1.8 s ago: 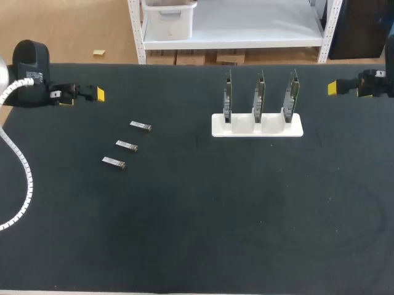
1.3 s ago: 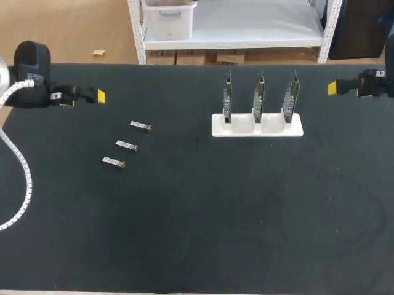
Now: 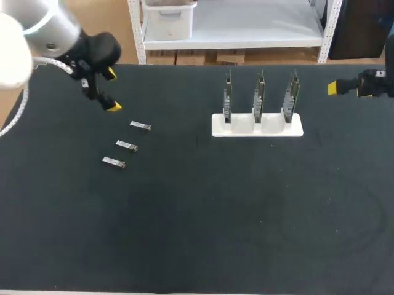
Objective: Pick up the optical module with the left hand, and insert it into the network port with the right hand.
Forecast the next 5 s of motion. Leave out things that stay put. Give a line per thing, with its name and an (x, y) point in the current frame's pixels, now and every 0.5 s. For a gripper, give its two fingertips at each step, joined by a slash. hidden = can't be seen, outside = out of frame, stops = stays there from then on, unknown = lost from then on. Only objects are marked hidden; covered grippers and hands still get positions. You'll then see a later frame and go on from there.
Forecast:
small silver optical module: (140, 126) (140, 126) (140, 126) (140, 126) (140, 126) (140, 126) (140, 126) (141, 126) (142, 119) (139, 90) (128, 33)
robot's left gripper: (113, 80)/(117, 108) (127, 93)/(122, 120) (133, 103)/(126, 128) (136, 108)/(127, 133) (138, 109)/(127, 134) (139, 111)/(129, 135) (140, 115)/(130, 139) (136, 120)/(130, 134) (133, 124)/(132, 127) (129, 94)/(129, 97) (117, 38)/(119, 41)

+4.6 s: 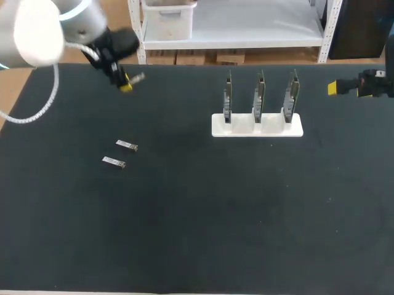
small silver optical module: (136, 79) (126, 21) (137, 1) (162, 1) (184, 3) (206, 8) (224, 16) (234, 27) (234, 36) (231, 40) (231, 45)
robot's left gripper: (126, 83)/(127, 86) (118, 30)/(121, 32) (135, 9)/(138, 11) (165, 10)/(167, 13) (185, 12)/(186, 15) (208, 21)/(208, 24) (228, 30)/(228, 33) (234, 43)/(234, 46) (235, 50)/(235, 53) (231, 54)/(231, 57) (231, 58)/(231, 61)

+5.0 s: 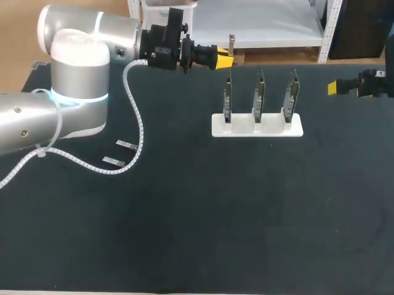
small silver optical module: (231, 45) (233, 49) (232, 52) (232, 53) stops
robot's left gripper: (231, 58)/(231, 61) (233, 62)/(233, 65) (232, 65)/(232, 68) stops
robot's right gripper: (331, 91)/(358, 93) (331, 91)/(358, 93) (331, 91)/(358, 93) (331, 91)/(358, 93) (331, 91)/(358, 93) (323, 88)/(348, 82) (309, 73)/(325, 56) (288, 69)/(293, 48) (267, 64)/(266, 47) (259, 59)/(255, 40) (249, 65)/(246, 45)

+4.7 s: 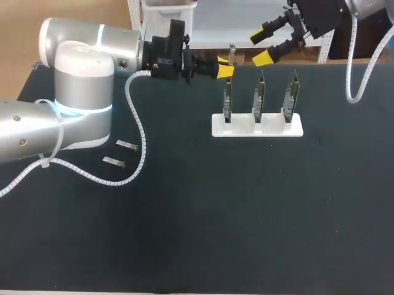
small silver optical module: (231, 55) (231, 55) (231, 55) (231, 55) (231, 55) (231, 56) (231, 56) (231, 57) (234, 60) (236, 61) (237, 62)
robot's left gripper: (231, 68)/(232, 71) (231, 68)/(232, 71) (231, 68)/(232, 71) (231, 68)/(232, 71) (231, 68)/(232, 71) (231, 68)/(232, 71) (232, 69)/(232, 71) (231, 65)/(232, 74) (228, 61)/(232, 81) (220, 69)/(222, 89) (215, 74)/(217, 93)
robot's right gripper: (255, 61)/(252, 42) (247, 64)/(243, 44) (240, 60)/(234, 40) (236, 63)/(229, 44) (232, 62)/(225, 43) (231, 59)/(225, 45) (227, 53)/(226, 50) (227, 53)/(226, 50) (230, 52)/(229, 49) (233, 53)/(232, 50) (233, 54)/(232, 51)

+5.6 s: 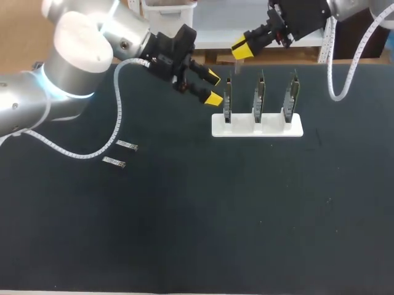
small silver optical module: (238, 64) (241, 66) (241, 67) (241, 67) (240, 67) (240, 66) (237, 68) (234, 69) (232, 71) (231, 72) (229, 73)
robot's left gripper: (218, 83)/(220, 101) (222, 89)/(222, 107) (221, 90)/(222, 109) (220, 91)/(220, 110) (222, 92)/(223, 111) stops
robot's right gripper: (235, 55)/(234, 51) (238, 57)/(237, 54) (237, 57)/(237, 54) (237, 58)/(237, 55) (239, 58)/(238, 55) (237, 57)/(236, 54) (233, 59)/(232, 56) (230, 60)/(229, 57) (227, 63)/(226, 60) stops

